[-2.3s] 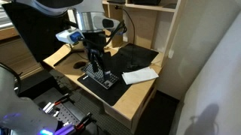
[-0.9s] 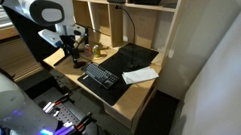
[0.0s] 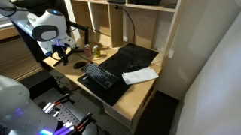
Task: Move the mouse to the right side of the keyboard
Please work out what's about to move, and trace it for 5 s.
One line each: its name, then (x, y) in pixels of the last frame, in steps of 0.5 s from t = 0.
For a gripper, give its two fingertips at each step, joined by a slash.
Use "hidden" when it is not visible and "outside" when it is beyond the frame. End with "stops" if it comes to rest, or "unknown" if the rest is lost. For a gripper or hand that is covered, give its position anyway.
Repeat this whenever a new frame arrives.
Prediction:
gripper: (66, 64)/(61, 57) (71, 63)/(67, 55) (72, 63)/(68, 56) (77, 64)/(73, 57) (79, 67)/(75, 60) (76, 63)/(73, 56) (76, 63)/(73, 56) (76, 62)/(73, 54) (82, 53)/(78, 47) (79, 53)/(75, 46) (79, 63)/(75, 56)

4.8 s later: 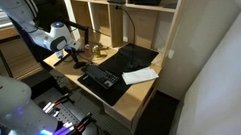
black computer mouse: (79, 65) (79, 65) (79, 64) (79, 63) (79, 63) (80, 63) (80, 63) (80, 55) (88, 62) (95, 70) (111, 83)
yellow can: (96, 51) (96, 51) (96, 51) (96, 51) (96, 51) (96, 51) (96, 51) (96, 51) hidden (83, 60) hidden
gripper: (77, 61)/(74, 55) (80, 65)/(77, 58) (82, 65)/(80, 59) (83, 64)/(80, 60) (83, 65)/(79, 60) (82, 65)/(80, 61) (83, 64)/(80, 60) (84, 54)/(80, 50) (93, 62)/(88, 59) (100, 70)/(96, 66) (116, 83)/(113, 78)

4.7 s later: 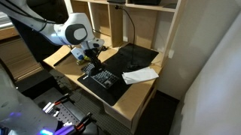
black computer mouse: (95, 71) (119, 89) (123, 93) (126, 95) (128, 97) (129, 97) (130, 96) (130, 94) (130, 92) (131, 92) (132, 93)
yellow can: (83, 60) hidden hidden hidden (76, 61) (77, 62) (78, 62) hidden hidden hidden (78, 62)
gripper: (101, 72)/(97, 68) (124, 90)/(122, 84) (126, 98)/(126, 90) (122, 100)/(123, 93) (127, 101)/(129, 93) (132, 100)/(132, 93) (129, 101)/(129, 91) (125, 99)/(125, 89) (123, 94)/(121, 88) (125, 94)/(124, 93) (121, 86)/(118, 80)

